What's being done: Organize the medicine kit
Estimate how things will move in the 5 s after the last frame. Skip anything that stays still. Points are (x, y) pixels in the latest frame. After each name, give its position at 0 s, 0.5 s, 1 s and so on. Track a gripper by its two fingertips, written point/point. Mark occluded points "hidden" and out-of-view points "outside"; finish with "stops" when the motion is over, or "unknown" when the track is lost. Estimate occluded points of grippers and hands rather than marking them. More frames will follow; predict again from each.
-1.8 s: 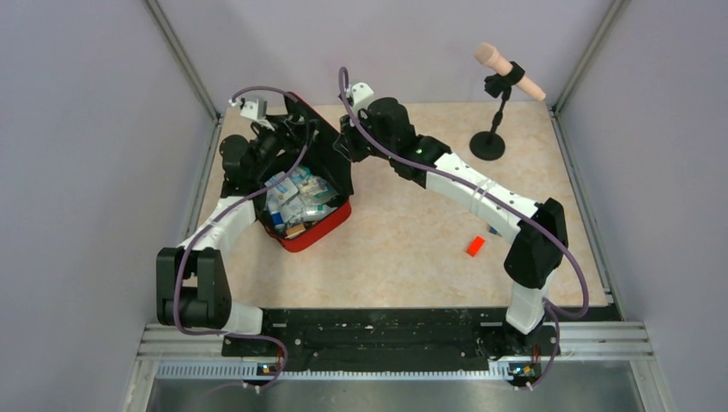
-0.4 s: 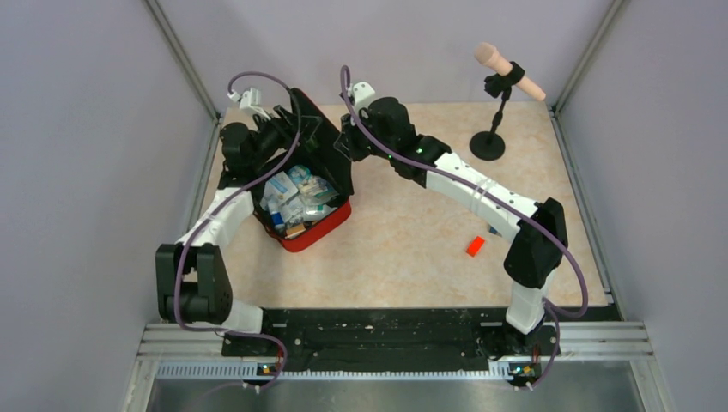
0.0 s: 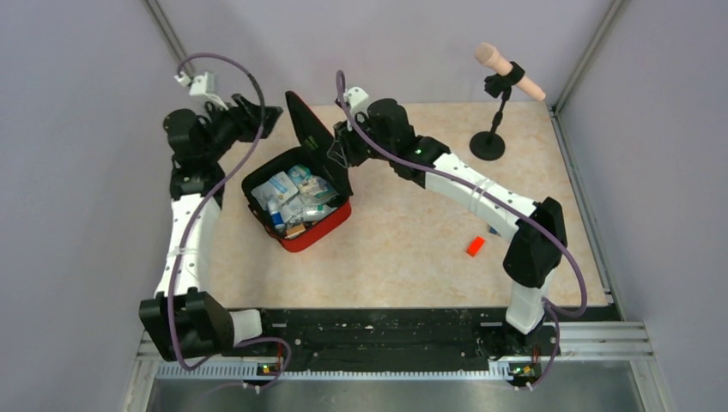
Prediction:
red first aid kit: (304, 187) (296, 196) stops
robot's left gripper: (262, 109)/(280, 107) (202, 146)/(233, 136) (248, 200)/(264, 192) (264, 215)/(271, 210) (265, 216)/(271, 212) (266, 216)/(271, 213) (268, 217)/(273, 214) stops
robot's right gripper: (328, 154)/(335, 149) (304, 221)/(309, 205) (361, 209)/(361, 193) (364, 214)/(362, 202) (357, 210)/(354, 194) (351, 202)/(349, 194) (351, 195)/(351, 191) (351, 194)/(350, 181) (351, 201)/(349, 189) (355, 209)/(355, 201) (349, 197)/(351, 185)

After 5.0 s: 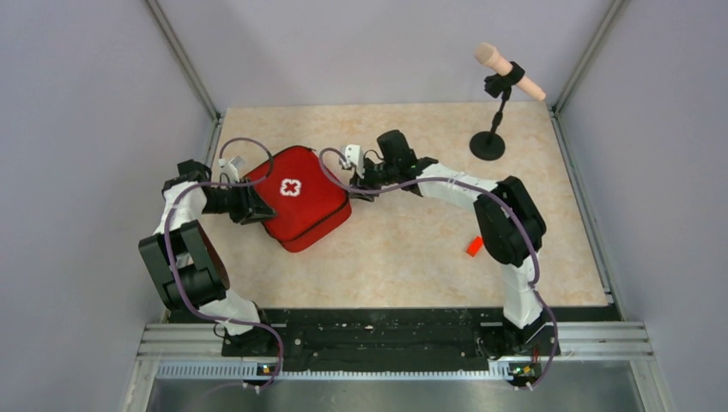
red first aid kit: (295, 198) (295, 198) (295, 198) (295, 199) (296, 199) (310, 193) (317, 190) (334, 180) (346, 179) (343, 188) (339, 190)
robot's left gripper: (272, 217)/(277, 214) (274, 216)/(278, 213) (274, 217)/(279, 214) (275, 217)/(279, 214) (260, 203)/(271, 198) (281, 207)/(290, 222) (312, 217)/(311, 237) (321, 210)/(321, 211) (324, 202)/(325, 207) (340, 201)/(350, 223) (362, 213)/(367, 232)
robot's right gripper: (349, 197)/(350, 184) (347, 198)/(349, 184) (350, 209)/(350, 196) (349, 199)/(349, 198) (356, 199)/(356, 198) (371, 181)/(371, 180) (376, 173)/(376, 173) (390, 178)/(390, 177) (403, 188)/(403, 187) (391, 211)/(391, 210) (387, 214)/(387, 214)

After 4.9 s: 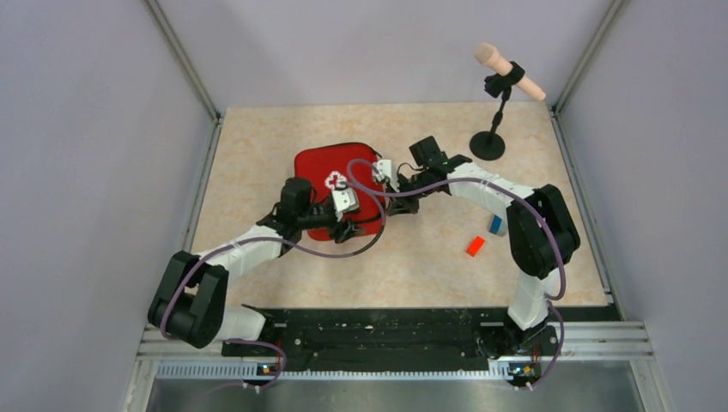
red first aid kit: (339, 190) (340, 190) (341, 189) (339, 188) (339, 189) (347, 183) (348, 175) (350, 182) (355, 193) (353, 195) (344, 202)
robot's left gripper: (360, 211)/(366, 230) (379, 218)/(379, 218) (380, 215)/(380, 215) (380, 214)/(380, 214) (370, 203)/(377, 218) (345, 165)/(366, 186) (292, 125)/(310, 123) (308, 163)/(313, 161) (283, 187)/(301, 189) (331, 142)/(344, 145) (366, 149)/(374, 152)
robot's right gripper: (387, 214)/(387, 213) (389, 213)/(389, 212) (389, 214)/(389, 214) (389, 219)/(389, 218) (380, 224)/(380, 224) (401, 198)/(401, 197) (407, 177)/(407, 176) (406, 169)/(406, 169) (401, 161)/(401, 160) (397, 161)/(397, 161) (388, 166)/(389, 166)

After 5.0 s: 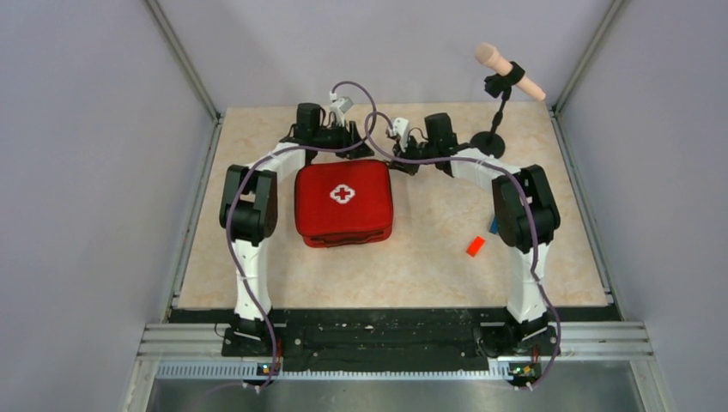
red first aid kit: (344, 203) (343, 204) (347, 210) (353, 221) (348, 216) (340, 216) (333, 222) (343, 217) (356, 216) (364, 219) (364, 219)
robot's left gripper: (366, 150)/(373, 153) (368, 161)/(373, 163) (373, 165)/(373, 165) (379, 176)/(379, 176) (366, 170)/(366, 170) (342, 165)/(342, 165) (311, 165)/(323, 162) (348, 155)/(357, 161) (335, 174)/(346, 179) (361, 167)/(368, 170) (373, 169)/(374, 169)
robot's right gripper: (387, 167)/(388, 166) (385, 168)/(385, 168) (386, 169)/(386, 168) (399, 180)/(399, 179) (406, 210)/(406, 210) (406, 217)/(406, 216) (392, 220)/(392, 219) (393, 199)/(393, 199) (392, 173)/(392, 173) stops

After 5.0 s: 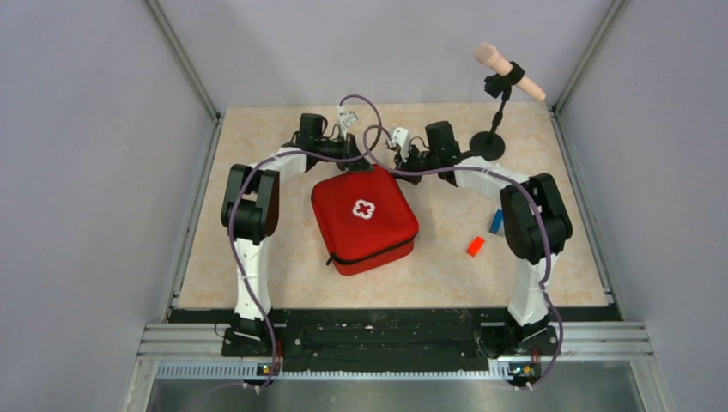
red first aid kit: (364, 219) (355, 219) (347, 216) (333, 221) (333, 219) (339, 213) (340, 214) (341, 215) (338, 213) (336, 211) (339, 201)
robot's left gripper: (373, 169)/(373, 169) (357, 168)/(357, 168) (332, 167)/(333, 167) (302, 178)/(303, 178) (287, 138)/(305, 136) (362, 153)/(373, 159) (371, 172)/(371, 172) (365, 170)/(365, 170) (336, 161)/(336, 161) (328, 162)/(329, 162) (316, 159)/(316, 158)
robot's right gripper: (391, 176)/(392, 175) (407, 202)/(407, 201) (412, 211)/(412, 210) (384, 229)/(384, 229) (395, 210)/(395, 209) (394, 194)/(394, 194) (393, 194)/(393, 193) (398, 199)/(399, 198) (401, 211)/(401, 210) (398, 221)/(400, 214) (417, 199)/(436, 172)

